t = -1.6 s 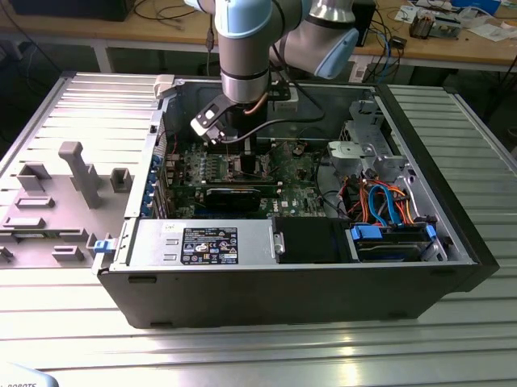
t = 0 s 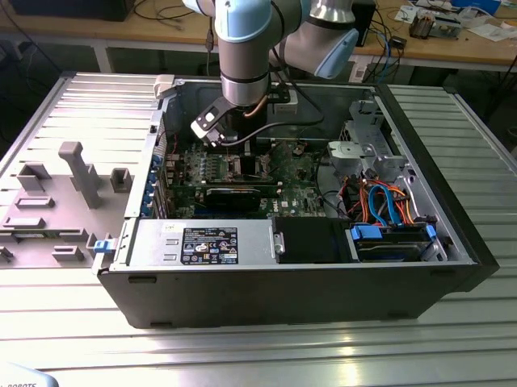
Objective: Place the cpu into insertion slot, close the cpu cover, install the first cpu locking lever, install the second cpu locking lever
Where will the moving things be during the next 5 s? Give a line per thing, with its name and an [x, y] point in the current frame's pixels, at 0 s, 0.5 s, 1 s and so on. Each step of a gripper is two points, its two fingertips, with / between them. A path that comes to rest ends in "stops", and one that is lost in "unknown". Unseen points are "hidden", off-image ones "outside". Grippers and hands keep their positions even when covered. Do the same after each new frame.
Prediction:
gripper: [248, 179]/[247, 160] [248, 177]/[247, 158] [248, 175]/[247, 156] [248, 171]/[247, 152] [247, 166]/[247, 158] [247, 162]/[247, 162] [247, 162]/[247, 162] [247, 162]/[247, 162] [248, 161]/[248, 161] stops

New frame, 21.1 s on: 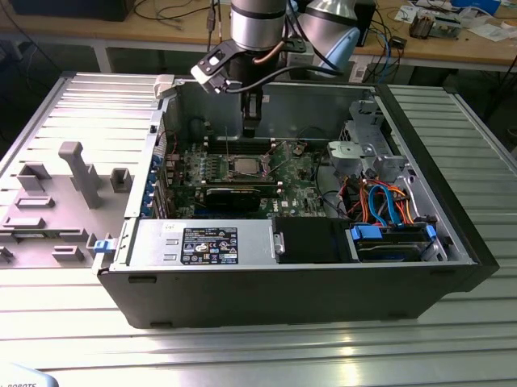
gripper: [249, 136]/[249, 136] [251, 136]/[251, 136] [252, 136]/[252, 136] [254, 136]/[254, 136] [255, 136]/[255, 136] [256, 136]/[256, 136] [259, 136]/[259, 136] [261, 137]/[261, 136] [262, 137]/[262, 136] stops

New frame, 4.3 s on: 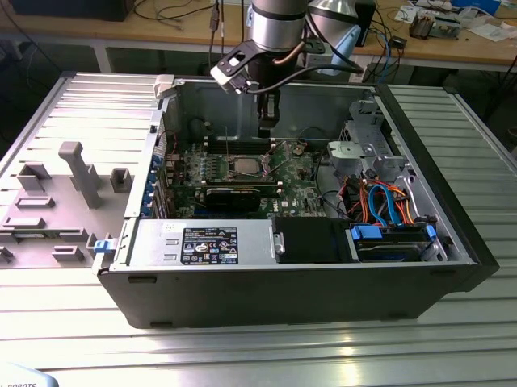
gripper: [263, 137]/[263, 136] [265, 137]/[265, 136] [266, 137]/[266, 136] [267, 137]/[267, 136] [268, 137]/[268, 137] [269, 137]/[269, 137] [269, 137]/[269, 137] [272, 137]/[272, 137] [276, 137]/[276, 137] stops

